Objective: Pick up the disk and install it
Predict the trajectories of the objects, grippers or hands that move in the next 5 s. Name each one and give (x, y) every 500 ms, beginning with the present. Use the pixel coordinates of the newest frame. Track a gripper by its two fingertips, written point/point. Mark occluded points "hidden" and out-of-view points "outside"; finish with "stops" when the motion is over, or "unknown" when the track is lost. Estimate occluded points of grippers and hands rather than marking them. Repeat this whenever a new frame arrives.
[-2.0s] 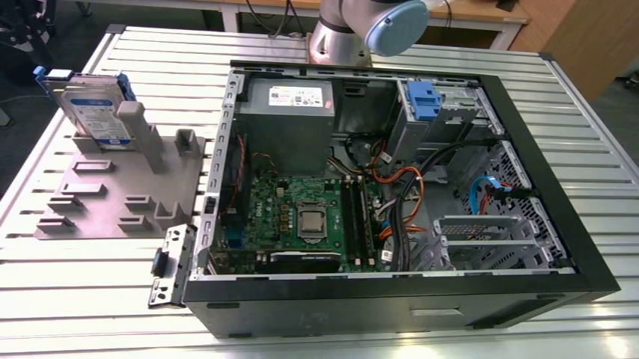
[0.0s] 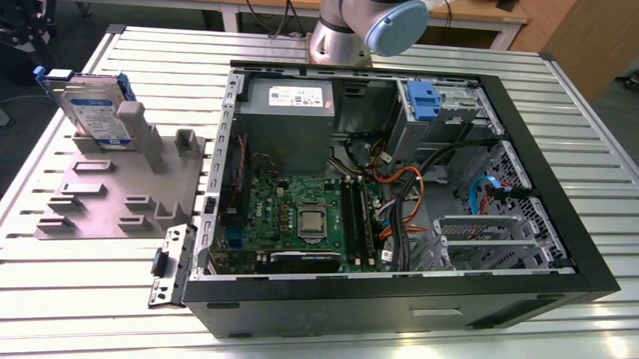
gripper: (50, 62)/(49, 62) (55, 63)/(54, 63) (56, 64)/(56, 64) (60, 62)/(53, 69) (64, 61)/(48, 77) (66, 60)/(45, 83) (68, 63)/(48, 87) (70, 68)/(51, 92) stops

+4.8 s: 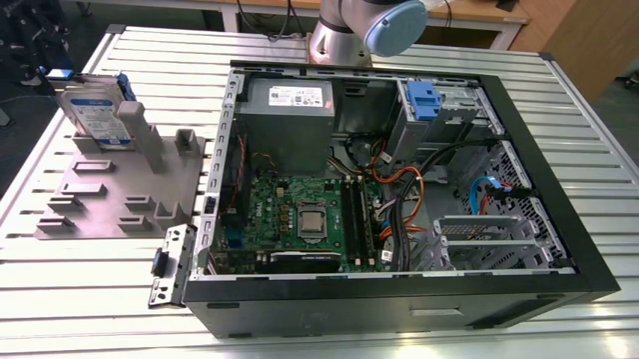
gripper: (70, 69)/(52, 93) (72, 71)/(55, 95) (73, 75)/(56, 99) (75, 78)/(59, 102) (75, 79)/(60, 103) (75, 79)/(60, 103) (75, 79)/(60, 103) (75, 80)/(61, 102) (75, 81)/(62, 101) stops

